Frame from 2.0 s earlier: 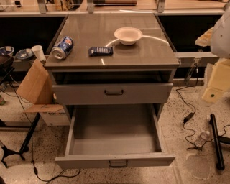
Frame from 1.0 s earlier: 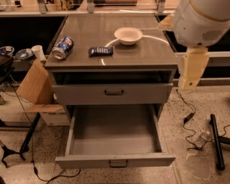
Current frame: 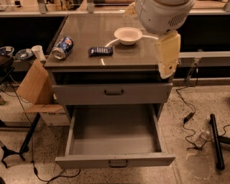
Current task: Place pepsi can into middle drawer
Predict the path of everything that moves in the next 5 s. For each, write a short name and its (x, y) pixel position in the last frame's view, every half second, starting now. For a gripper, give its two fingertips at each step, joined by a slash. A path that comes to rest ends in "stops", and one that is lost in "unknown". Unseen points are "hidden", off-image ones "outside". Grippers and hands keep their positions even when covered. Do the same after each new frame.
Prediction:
robot gripper with yellow fingers: (164, 78)/(124, 15) (154, 64)/(114, 7) (134, 39)/(101, 0) (109, 33)/(75, 0) (104, 32)/(70, 0) (88, 34)/(53, 0) (77, 42)/(39, 6) (74, 52)/(42, 20) (71, 57)/(54, 31) (69, 58)/(58, 38) (69, 58)/(56, 39)

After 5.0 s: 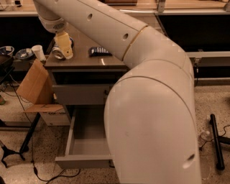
robot gripper with yellow fingers: (69, 58)/(56, 39) (73, 58)/(57, 40) (78, 57)/(57, 41) (79, 57)/(58, 43) (79, 55)/(59, 43) (79, 54)/(59, 43) (78, 52)/(58, 43) (77, 52)/(58, 44) (77, 52)/(57, 45) (73, 51)/(58, 46) (73, 50)/(59, 45)

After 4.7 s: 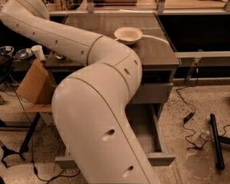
blue pepsi can: (63, 48) (63, 47) (65, 47) (68, 48) (71, 49) (71, 61) (73, 78) (75, 96) (74, 102) (75, 107) (78, 118)
robot gripper with yellow fingers: (73, 50)/(58, 46) (73, 50)/(59, 45) (74, 50)/(60, 46) (77, 52)/(63, 47) (79, 54)/(65, 48) (80, 68)/(65, 61) (81, 86)/(65, 79) (82, 105)/(66, 96) (80, 111)/(66, 102) (81, 116)/(67, 106) (83, 126)/(72, 116)

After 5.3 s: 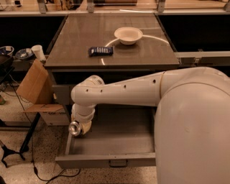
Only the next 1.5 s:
blue pepsi can: (80, 126) (85, 134) (88, 139) (90, 141)
robot gripper with yellow fingers: (84, 134)/(74, 123) (88, 140)/(81, 129) (90, 145)/(85, 134) (91, 147)/(87, 135)

